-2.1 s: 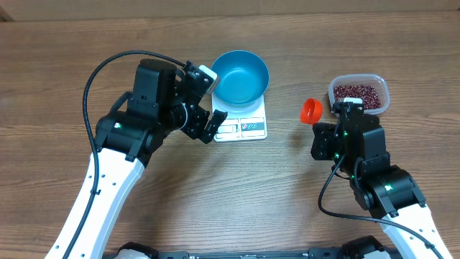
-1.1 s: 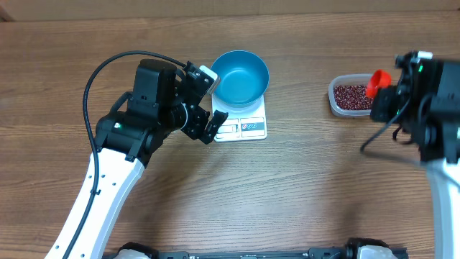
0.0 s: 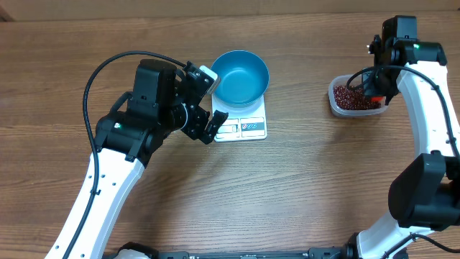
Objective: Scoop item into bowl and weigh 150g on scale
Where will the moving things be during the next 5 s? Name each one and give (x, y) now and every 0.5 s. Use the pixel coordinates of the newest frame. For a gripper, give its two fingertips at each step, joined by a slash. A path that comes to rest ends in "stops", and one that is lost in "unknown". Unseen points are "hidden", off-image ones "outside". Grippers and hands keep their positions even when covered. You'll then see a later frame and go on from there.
red measuring scoop: (375, 93) (371, 96) (367, 97) (362, 98) (358, 97) (357, 96) (357, 96) (355, 97) (356, 98) (355, 97) (360, 94)
robot's right gripper: (378, 90)/(378, 90) (373, 95)/(373, 95) (361, 98)/(361, 98) (352, 97)/(352, 97) (357, 96)/(357, 96) (355, 99)/(355, 99) (359, 100)/(359, 100) (357, 101)/(357, 101) (360, 101)/(360, 101) (364, 100)/(364, 100) (373, 99)/(373, 99)

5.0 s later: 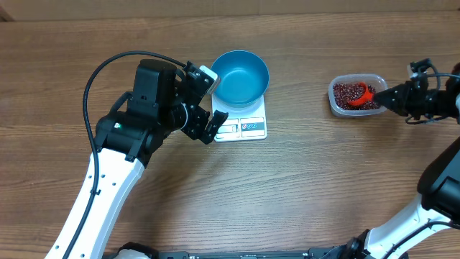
red measuring scoop: (360, 94) (365, 93) (367, 91) (356, 87) (317, 80) (277, 74) (250, 71) (248, 69) (250, 70) (250, 73) (248, 74)
robot's right gripper: (374, 99)/(374, 99) (381, 99)/(381, 99) (384, 98)/(384, 98) (375, 95)/(375, 95) (322, 86)/(322, 86) (282, 68)/(282, 68) (264, 74)/(264, 74) (260, 66)/(260, 66) (262, 71)/(262, 71) (260, 74)/(260, 74) (260, 75)/(260, 75)

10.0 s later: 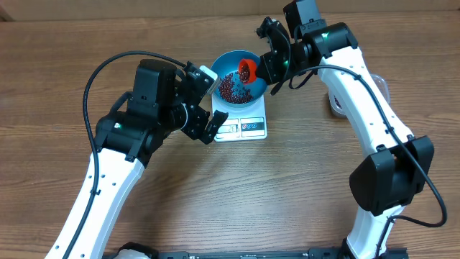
robot's right gripper: (260, 73)/(260, 73) (256, 75)/(256, 75) (258, 74)/(258, 74) (251, 78)/(251, 78) (254, 77)/(254, 77) (255, 79)/(255, 79) (252, 80)/(252, 80) (253, 83)/(253, 83) (279, 63)/(279, 63) (367, 64)/(367, 64) (367, 87)/(367, 87)

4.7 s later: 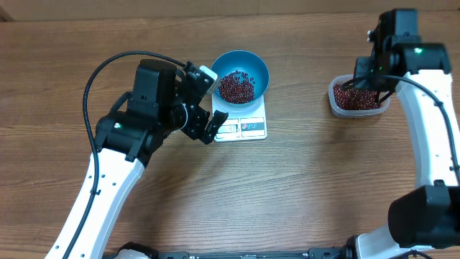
robot's right gripper: (367, 82)/(367, 82) (367, 89)/(367, 89) (358, 94)/(358, 94) (349, 98)/(349, 98) (345, 99)/(345, 99) (355, 99)/(355, 99) (351, 100)/(351, 100) (357, 101)/(357, 101) (353, 103)/(353, 103) (356, 104)/(356, 104) (359, 103)/(359, 103)

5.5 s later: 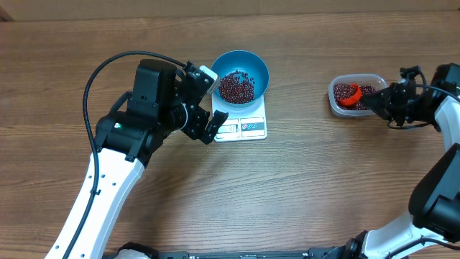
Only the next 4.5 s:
red measuring scoop: (351, 96) (356, 96) (357, 94) (354, 87) (320, 79) (287, 73) (261, 72) (251, 71) (250, 67) (250, 67)
robot's right gripper: (362, 101)/(362, 101) (368, 104)/(368, 104) (370, 102)/(370, 102) (368, 98)/(368, 98) (337, 93)/(337, 93) (302, 79)/(302, 79) (277, 74)/(277, 74) (263, 77)/(263, 77) stops

